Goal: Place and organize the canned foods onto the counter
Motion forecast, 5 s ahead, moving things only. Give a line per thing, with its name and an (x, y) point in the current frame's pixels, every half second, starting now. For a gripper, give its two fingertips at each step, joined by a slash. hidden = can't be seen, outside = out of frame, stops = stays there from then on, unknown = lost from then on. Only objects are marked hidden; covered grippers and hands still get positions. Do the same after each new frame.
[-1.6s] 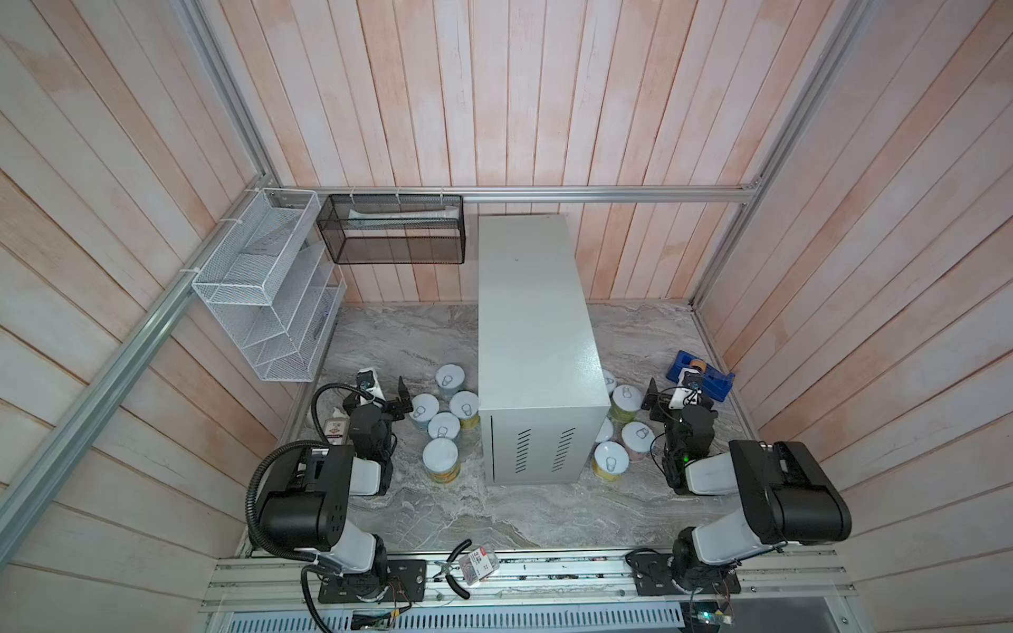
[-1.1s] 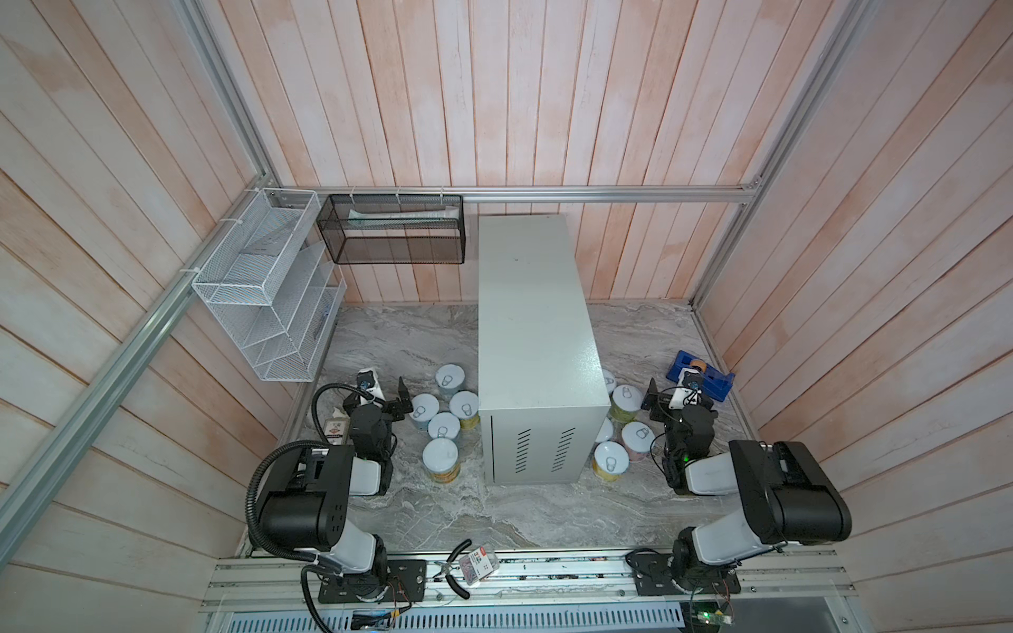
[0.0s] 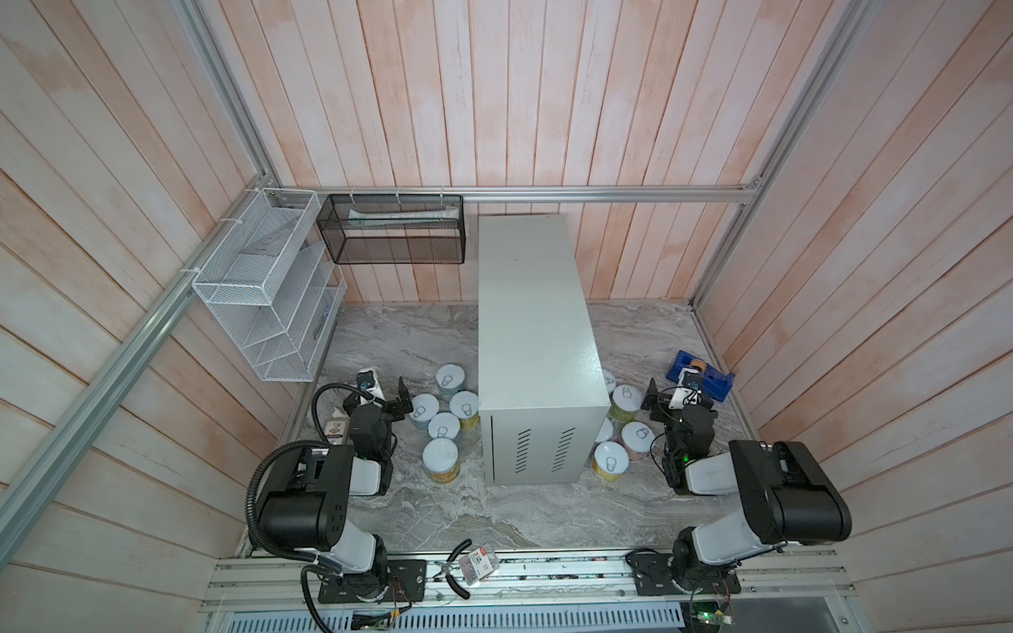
orange-labeled can with plastic lid: (442, 461) (442, 461) (442, 461) (442, 461) hidden hidden hidden (446, 386) hidden (481, 296) (507, 296)
robot's left gripper: (362, 386)/(400, 379) (358, 359)/(399, 348) (398, 405)/(435, 392) (414, 444)/(454, 434) (421, 458)/(460, 450) (427, 460)/(462, 454) (425, 461)/(455, 456) (419, 392)/(455, 388) (411, 321)/(453, 320) (473, 281)/(511, 286) (493, 289)/(528, 294)
robot's right gripper: (652, 380)/(692, 388) (665, 348)/(708, 361) (650, 366)/(691, 383) (627, 385)/(667, 398) (623, 389)/(662, 402) (619, 392)/(657, 405) (619, 394)/(657, 405) (632, 380)/(670, 394) (642, 354)/(682, 367) (640, 310)/(683, 318) (614, 289)/(660, 292)

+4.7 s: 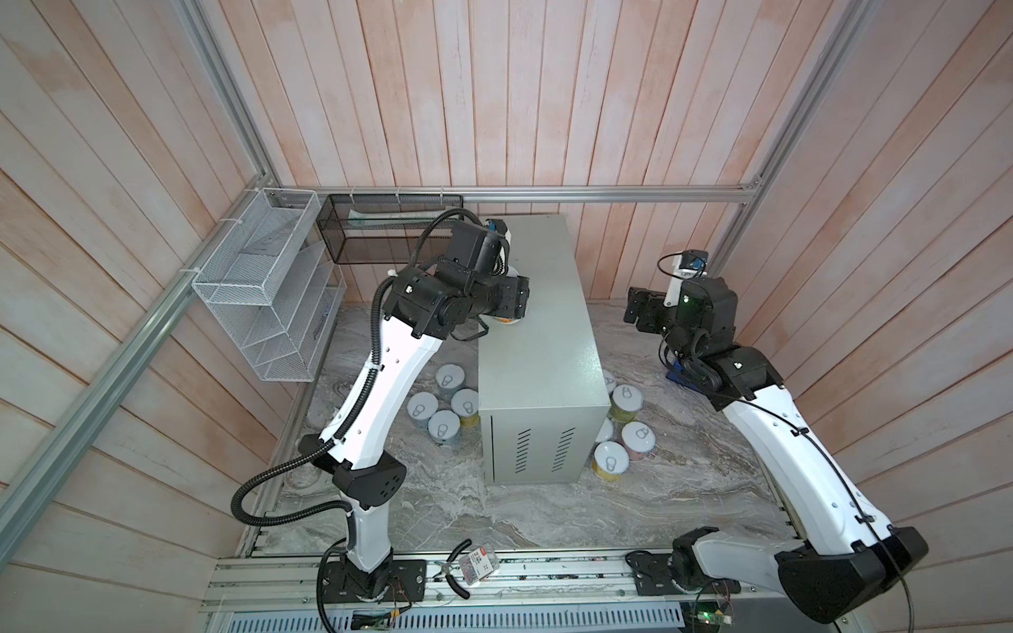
orange-labeled can with plastic lid: (506, 296) (508, 296) (510, 296) (511, 296) (517, 285) (522, 275) (537, 248) (548, 224) stops
robot's left gripper: (490, 288)/(526, 293) (492, 286)/(533, 292) (495, 260)/(543, 267) (409, 244)/(463, 244) (409, 304)/(452, 298) (419, 308)/(459, 303) (421, 314)/(460, 309) (422, 317)/(461, 312) (423, 323)/(461, 317) (423, 334)/(461, 328) (412, 350)/(451, 344)
robot's right gripper: (631, 290)/(676, 296) (606, 292)/(652, 293) (598, 287)/(644, 286) (554, 309)/(595, 292) (511, 324)/(547, 304) (498, 297)/(527, 284) (518, 253)/(546, 245) (533, 230)/(560, 225) (533, 223)/(560, 217) (528, 222)/(561, 215) (537, 235)/(579, 228)

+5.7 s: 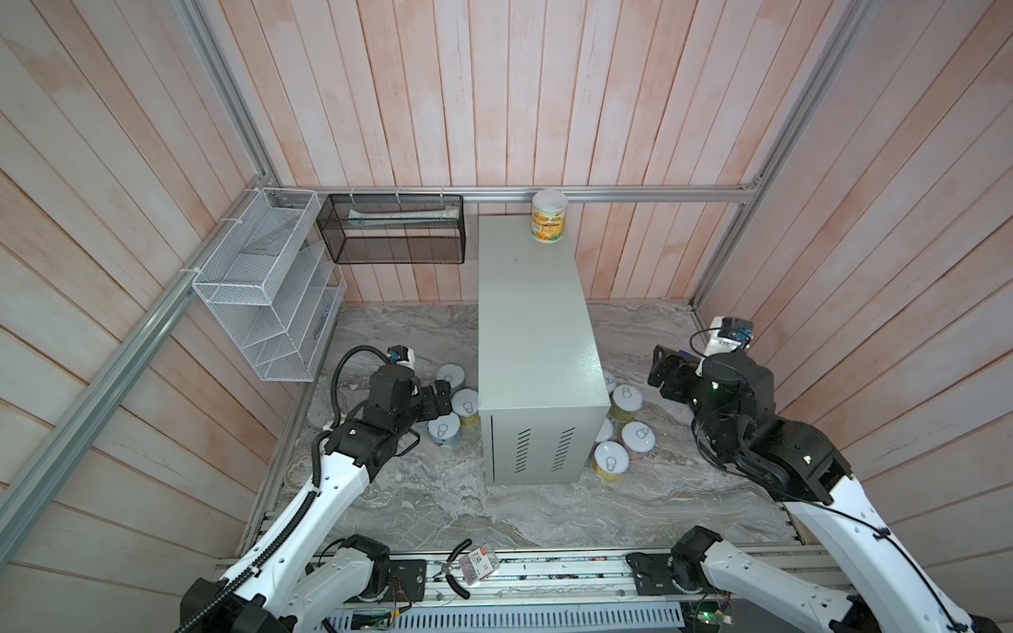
yellow pull-tab can: (609, 461) (609, 461) (609, 461) (609, 461) hidden hidden (610, 445) (590, 394) (570, 344) (556, 316) (549, 323)
robot's left gripper: (409, 392)/(449, 386) (433, 391)/(470, 387) (435, 392)/(471, 388) (434, 398)/(470, 393) (434, 399)/(470, 394) (434, 400)/(470, 395) (434, 399)/(470, 394) (435, 391)/(471, 387) stops
robot's right gripper: (656, 349)/(702, 361) (625, 437)/(666, 450) (599, 445)/(636, 458) (594, 453)/(627, 464) (592, 453)/(625, 464) (596, 454)/(624, 463) (609, 432)/(638, 442) (640, 354)/(675, 362) (587, 306)/(623, 304) (531, 321)/(565, 313) (520, 323)/(561, 312)

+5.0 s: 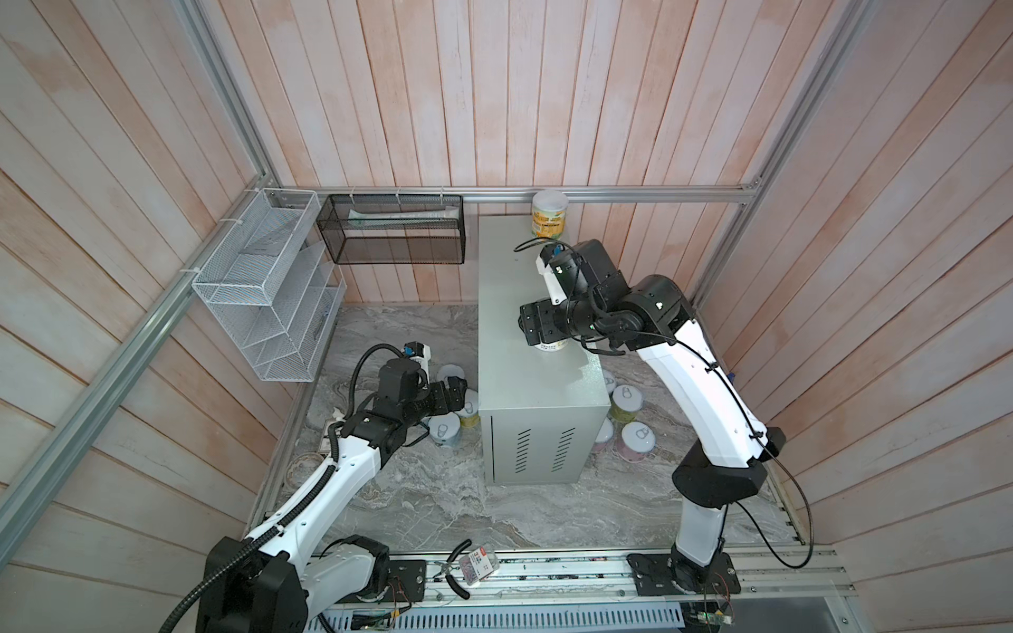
yellow pull-tab can: (549, 323) (549, 322) (549, 321) (541, 310) (526, 279) (520, 250) (516, 235) (513, 228) stops
robot's right gripper: (520, 323)/(561, 312) (527, 307)/(571, 295) (539, 340)/(573, 329) (534, 323)/(558, 317) (518, 291)/(541, 286) (512, 260)/(534, 257) (507, 244)/(527, 243) (511, 237)/(527, 237) (507, 234)/(521, 234) (508, 231)/(520, 232) (575, 217)/(602, 218)

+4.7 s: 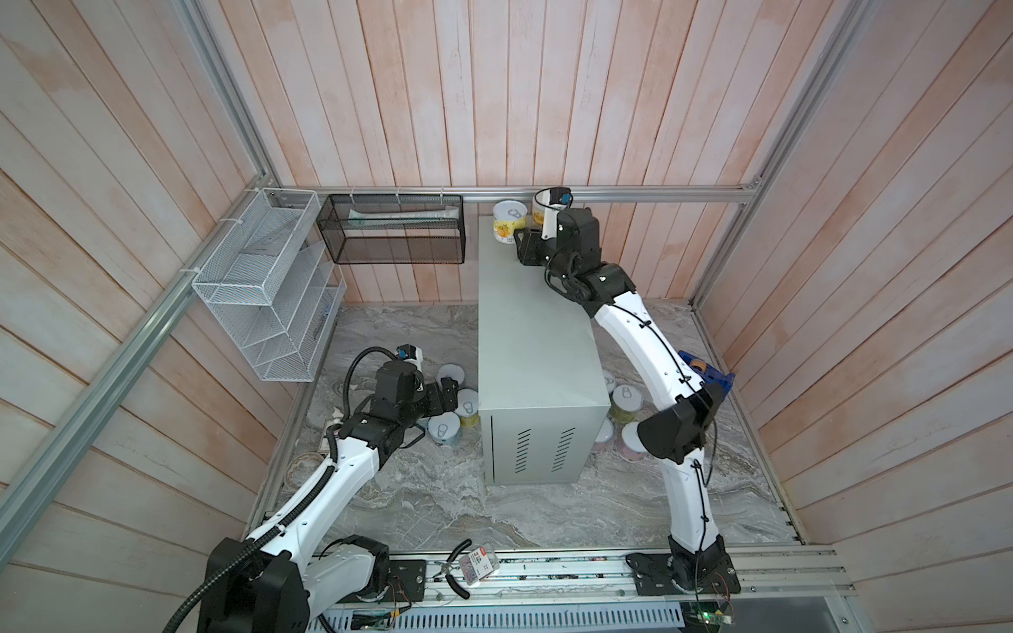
pale blue pull-tab can: (445, 430) (445, 430) (445, 430) hidden hidden hidden hidden hidden hidden (426, 385) (432, 326)
robot's left gripper: (421, 391)/(457, 385) (419, 387)/(456, 382) (421, 411)/(458, 406) (420, 440)/(458, 433) (428, 430)/(465, 423) (431, 429)/(466, 424) (432, 430)/(465, 425) (434, 428)/(463, 424) (431, 430)/(461, 426) (411, 387)/(446, 384) (403, 318)/(443, 317)
robot's right gripper: (513, 231)/(531, 232) (630, 243)/(661, 247) (641, 369)/(680, 378) (620, 396)/(657, 405) (632, 387)/(668, 398) (633, 390)/(669, 402) (630, 387)/(664, 399) (629, 386)/(662, 398) (629, 386)/(663, 397) (635, 366)/(669, 377) (645, 346)/(681, 356)

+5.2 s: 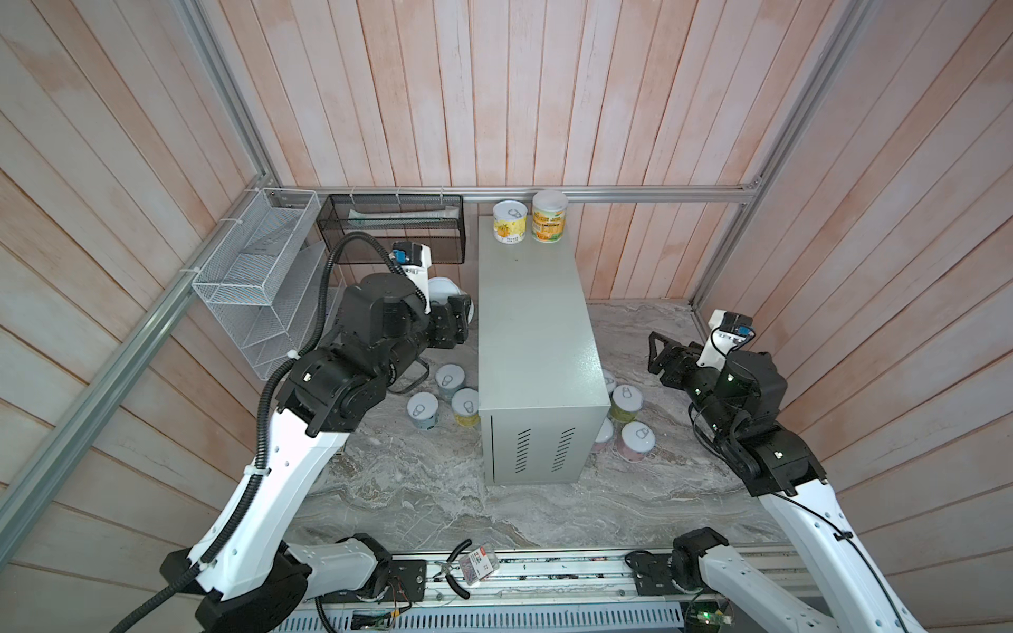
pale blue pull-tab can: (446, 302) (518, 294) hidden (540, 307) (540, 307) (540, 306) (542, 293) (548, 262) (546, 247) stops
robot's left gripper: (429, 298)/(469, 300) (510, 273)/(549, 284) (528, 293)/(563, 308) (525, 283)/(571, 301) (445, 250)/(500, 261) (432, 315)/(478, 319) (413, 318)/(457, 317) (415, 322)/(457, 321) stops
robot's right gripper: (653, 334)/(689, 344) (658, 311)/(693, 320) (645, 314)/(679, 321) (620, 320)/(652, 323) (573, 325)/(603, 318) (533, 325)/(568, 315) (523, 304)/(555, 295) (532, 270)/(561, 263) (528, 251)/(557, 246) (536, 248)/(564, 243) (536, 246)/(566, 241)

